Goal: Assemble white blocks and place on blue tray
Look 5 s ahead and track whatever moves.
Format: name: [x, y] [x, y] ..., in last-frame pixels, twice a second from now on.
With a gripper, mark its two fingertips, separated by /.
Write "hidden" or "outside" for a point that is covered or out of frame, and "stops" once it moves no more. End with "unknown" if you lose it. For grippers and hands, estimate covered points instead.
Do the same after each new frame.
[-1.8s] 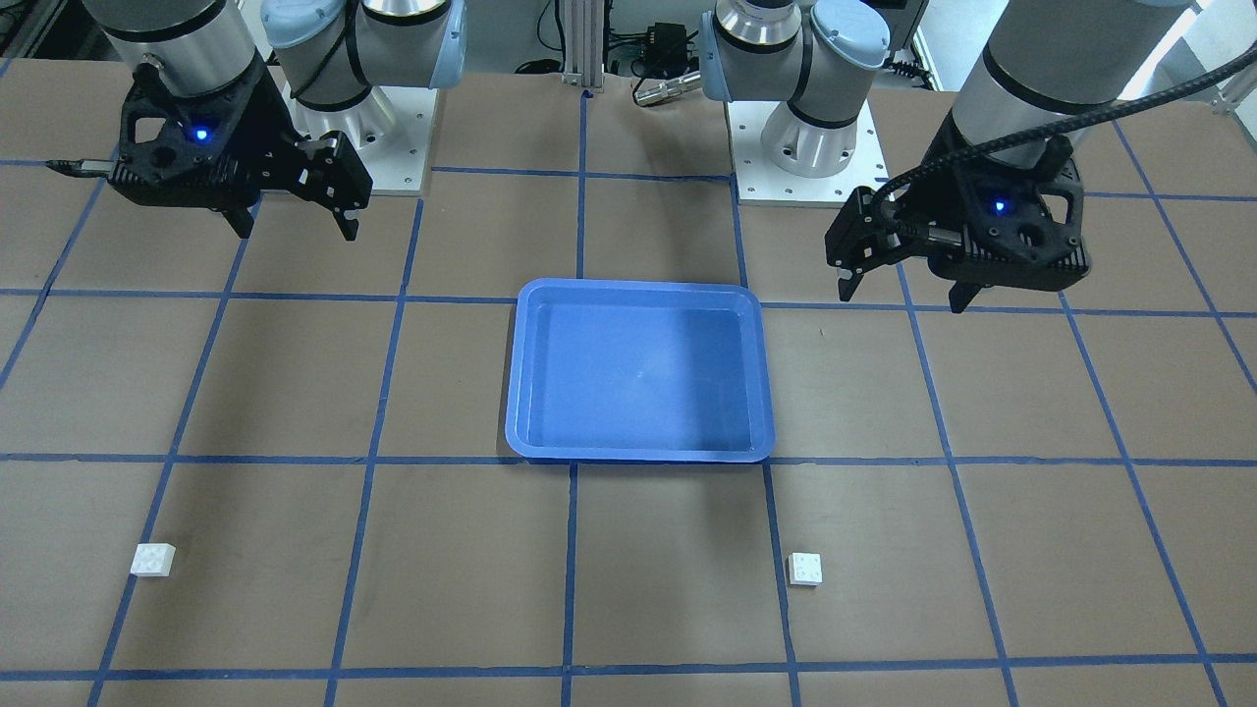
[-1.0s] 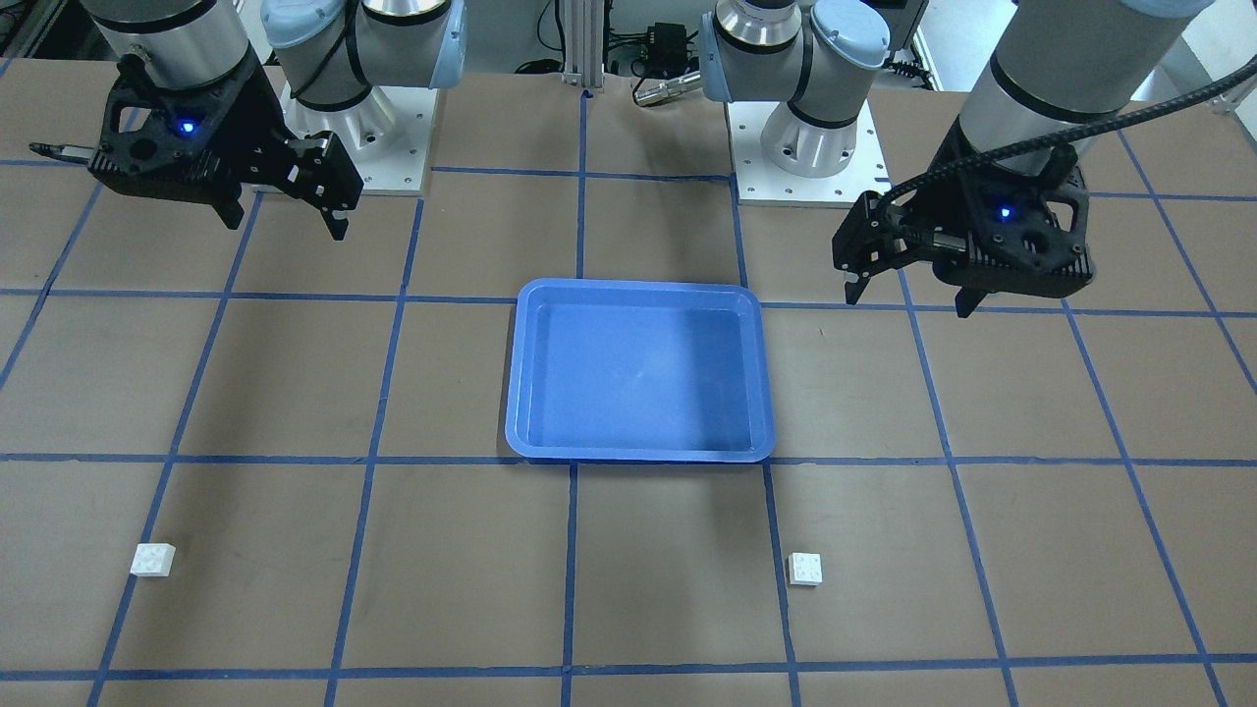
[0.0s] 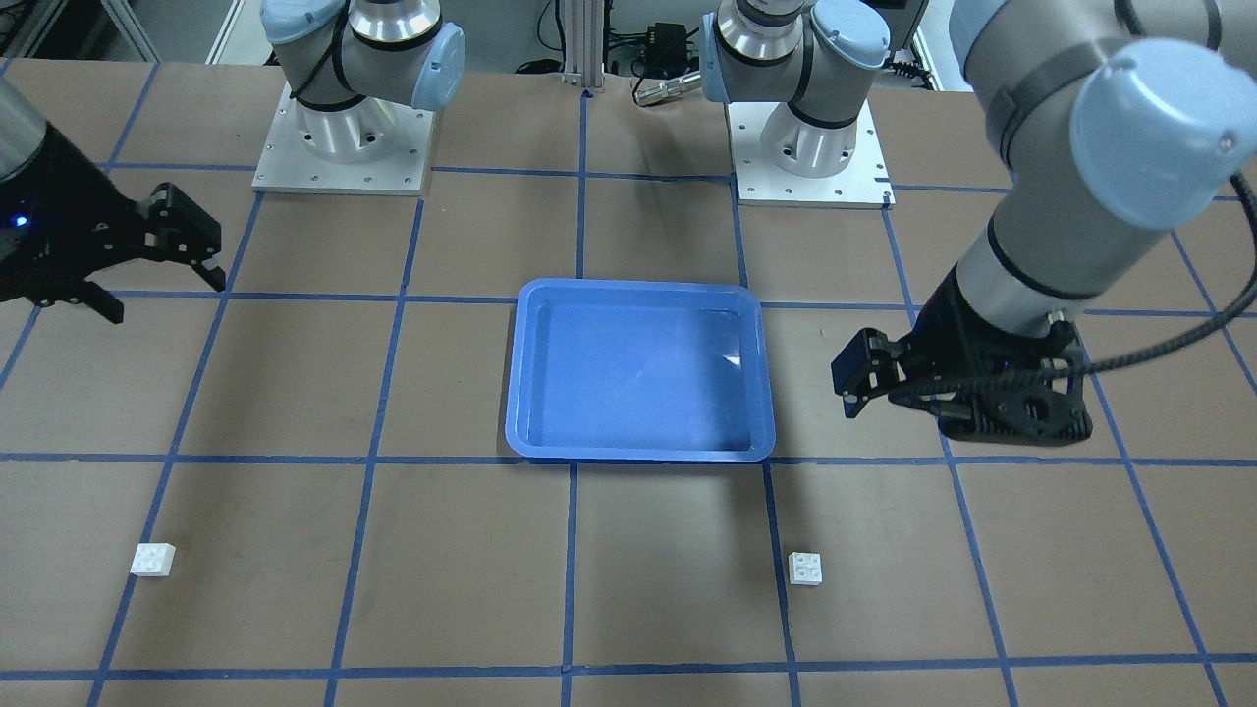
robot's left gripper: [948, 409]/[853, 404] [921, 524]/[834, 519] [879, 544]/[803, 539] [860, 554]/[788, 549] [848, 556]/[787, 552] [840, 565]/[794, 562] [832, 566]/[799, 564] [827, 560]/[798, 559] [758, 465]/[728, 464] [713, 385]/[685, 385] [684, 368]/[658, 369]
robot's right gripper: [224, 284]/[129, 313] [143, 359]/[49, 416] [121, 411]/[45, 481] [121, 430]/[56, 503] [94, 478]/[42, 559] [99, 498]/[55, 579] [111, 508]/[75, 588] [124, 510]/[94, 589] [145, 514]/[122, 592] [150, 517]/[129, 591] [156, 518]/[137, 589]

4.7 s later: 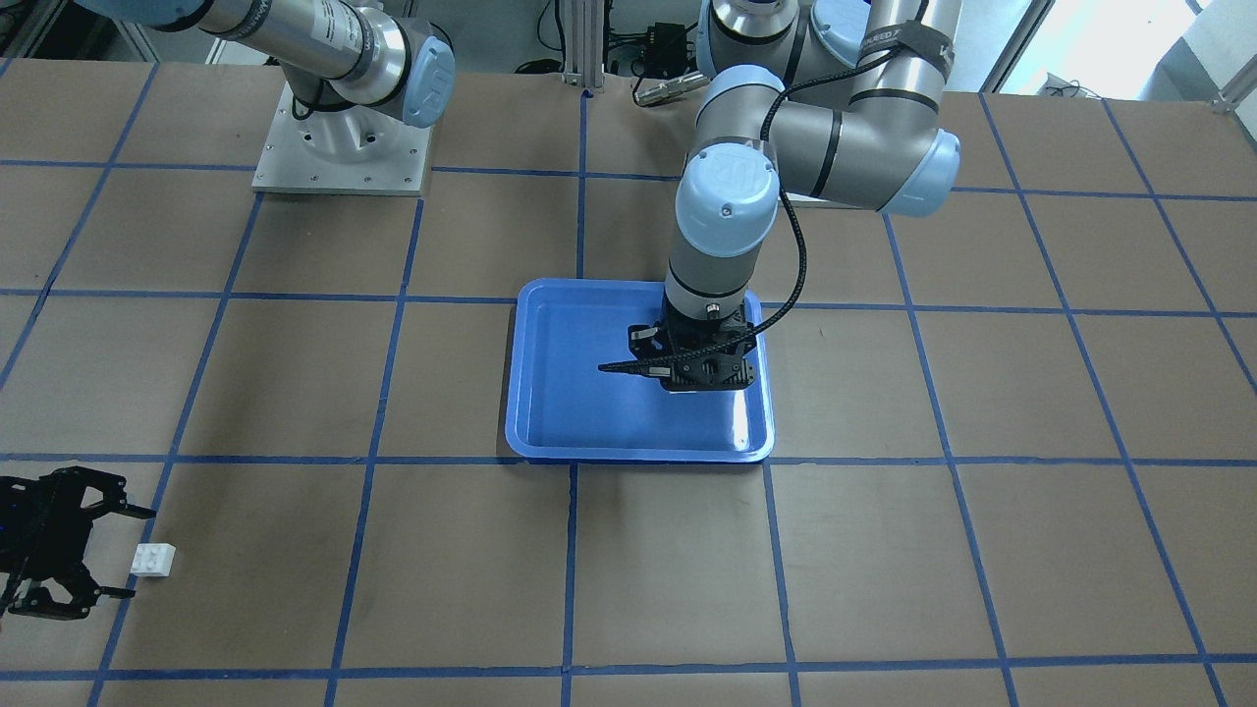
small white block: [151, 560] [156, 555] [162, 551] [167, 546] [208, 532] [250, 517] [292, 503] [386, 457] [482, 410] [543, 384] [572, 378]
robot's left gripper: [699, 376]/[672, 377] [679, 367]/[654, 368] [670, 367]/[646, 367] [664, 361]/[640, 362] [659, 356]/[633, 357] [672, 355]/[619, 357] [695, 365]/[634, 367] [714, 367]/[653, 368] [700, 352]/[666, 352] [685, 348]/[685, 348] [679, 348]/[679, 348]
robot's right gripper: [152, 517]/[131, 590] [157, 520]/[139, 587] [157, 533]/[148, 570] [163, 530]/[156, 561] [165, 517]/[158, 549] [238, 501]/[230, 534] [317, 462]/[310, 495] [412, 430]/[403, 460] [489, 396]/[482, 421] [545, 362]/[542, 386] [569, 363]/[569, 386]

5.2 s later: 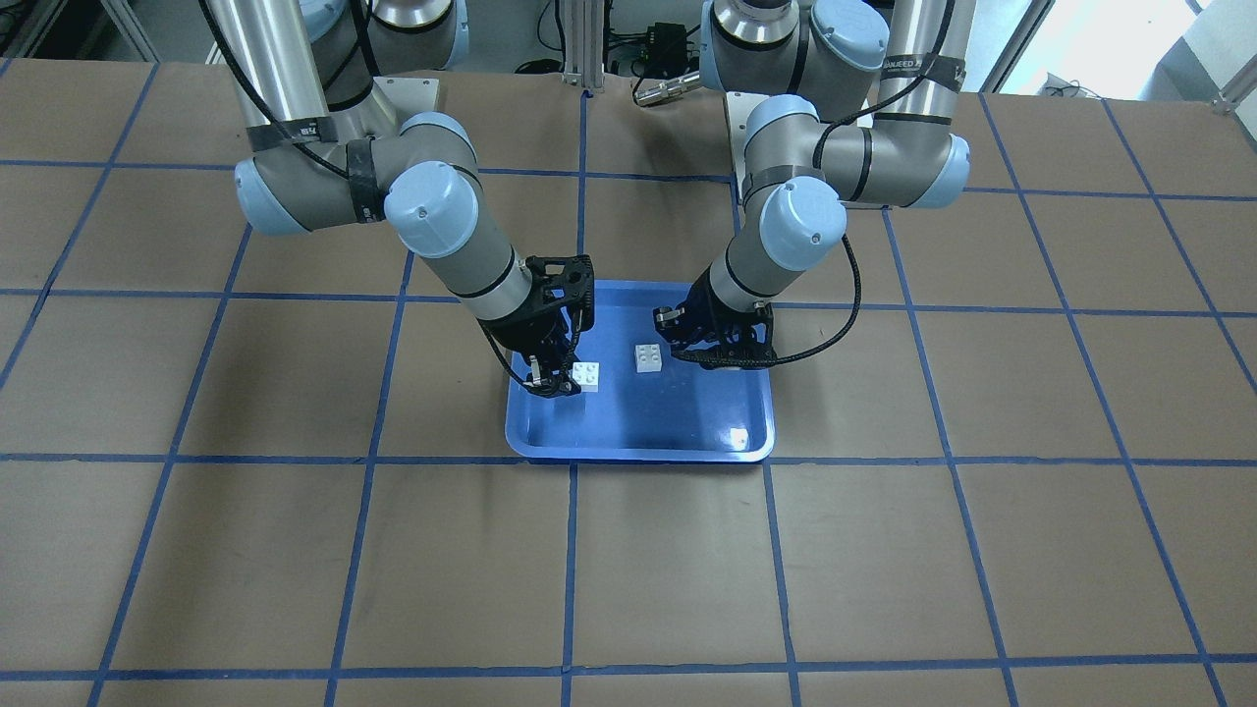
small white block: [583, 375] [592, 373] [602, 370] [611, 367] [615, 364] stops
robot's right gripper: [574, 366]/[574, 389] [590, 367]/[591, 389] [592, 362]/[594, 384] [599, 359]/[601, 380] [607, 357]/[608, 378] [609, 353]/[609, 375] [613, 349]/[614, 371] [614, 346]/[616, 371] [611, 331]/[612, 385] [598, 347]/[586, 404] [545, 383]/[501, 442]

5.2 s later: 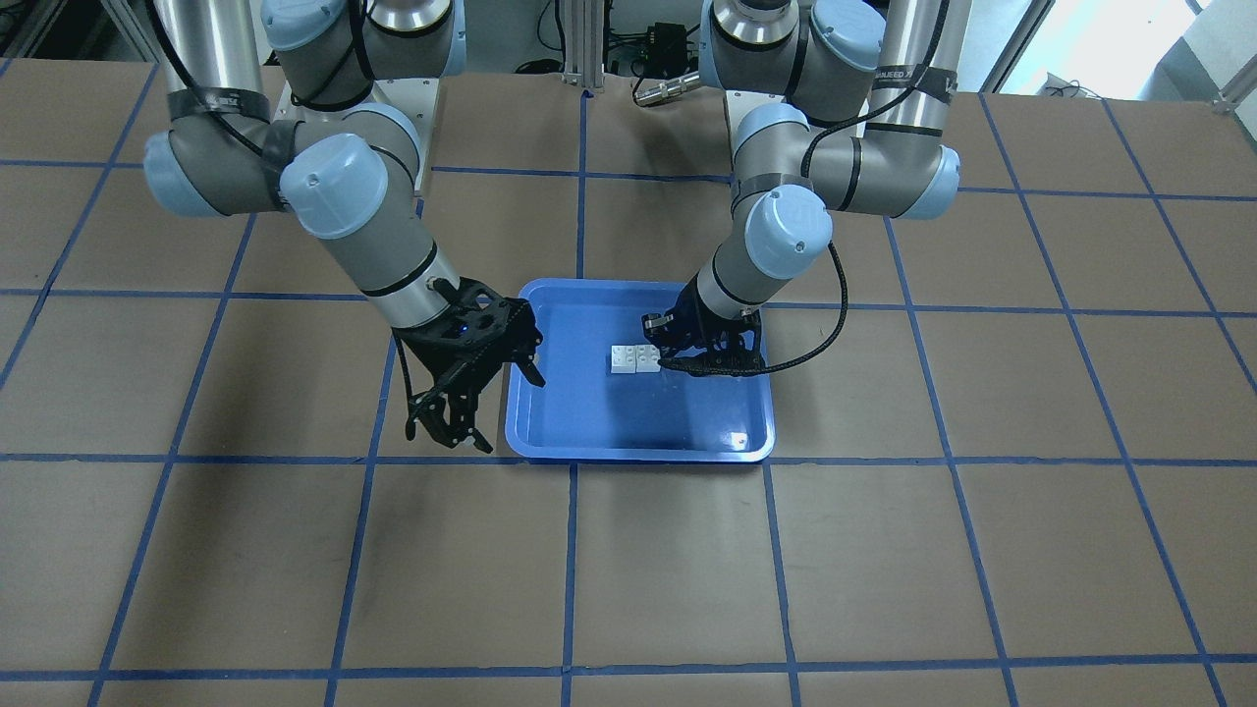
robot's left gripper: [665, 352]/[665, 352] [664, 353]/[664, 353] [664, 355]/[663, 355] [664, 356]/[663, 356] [663, 357]/[663, 357] [664, 359]/[663, 359] [683, 371]/[682, 371] [739, 362]/[739, 362] [807, 336]/[806, 335] [856, 300]/[841, 299] [927, 276]/[845, 276]
robot's right gripper: [518, 389]/[461, 450] [394, 376]/[315, 431] [361, 337]/[273, 367] [346, 313]/[256, 318] [331, 288]/[241, 283] [309, 272]/[215, 258] [310, 269]/[218, 250] [319, 260]/[226, 243] [336, 256]/[243, 246] stops

